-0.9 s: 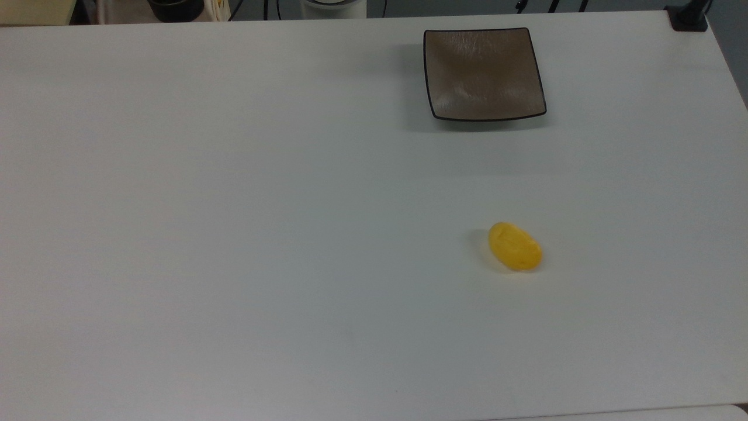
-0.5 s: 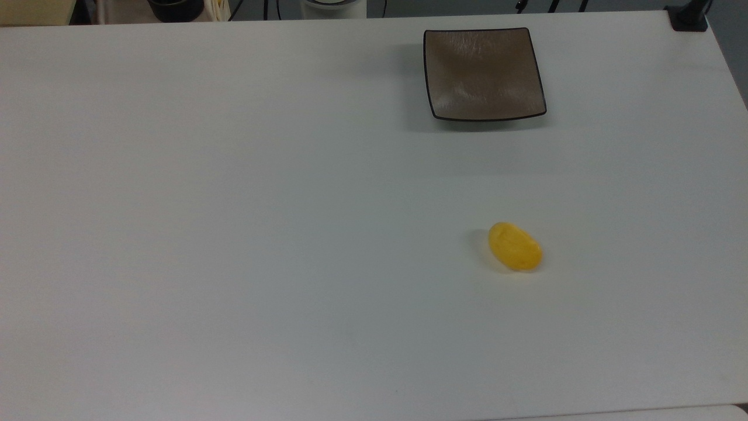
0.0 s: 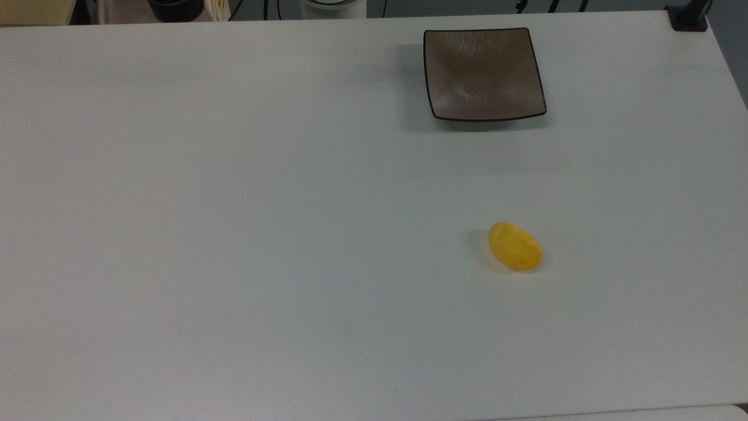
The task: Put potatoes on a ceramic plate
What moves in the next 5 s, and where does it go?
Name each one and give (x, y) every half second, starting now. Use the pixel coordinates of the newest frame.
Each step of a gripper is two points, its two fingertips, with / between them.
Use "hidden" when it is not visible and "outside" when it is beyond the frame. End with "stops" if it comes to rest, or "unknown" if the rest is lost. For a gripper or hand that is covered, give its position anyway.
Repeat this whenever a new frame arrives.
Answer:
yellow potato: (515, 247) (515, 247) (515, 247) (515, 247) (515, 247) (515, 247) (518, 248) (529, 225) (529, 152) (501, 29) hidden
gripper: outside (358, 3)/outside (432, 75)/(497, 59) (486, 162)/(544, 142) (490, 226)/(540, 207) (498, 246)/(543, 226) (499, 253)/(532, 237) (505, 251)/(532, 238) (503, 155)/(537, 146) (474, 13)/(514, 10) outside

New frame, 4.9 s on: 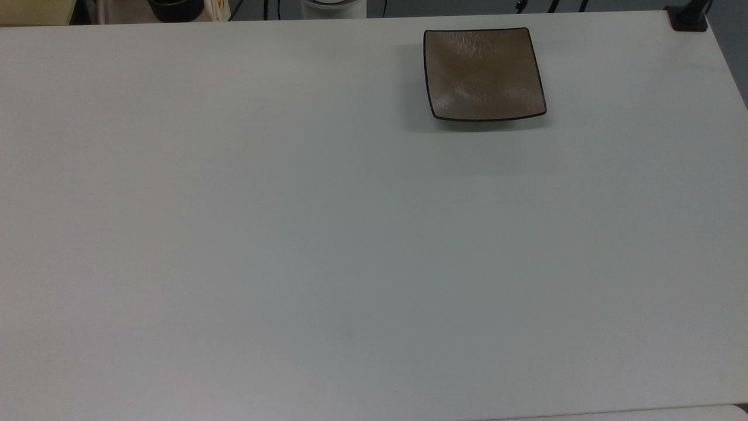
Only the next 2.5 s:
yellow potato: hidden (484, 23) (487, 57) (488, 71) stops
gripper: outside (461, 7)/(495, 5) (476, 56)/(507, 57) (467, 76)/(509, 78) (432, 24)/(487, 34) outside

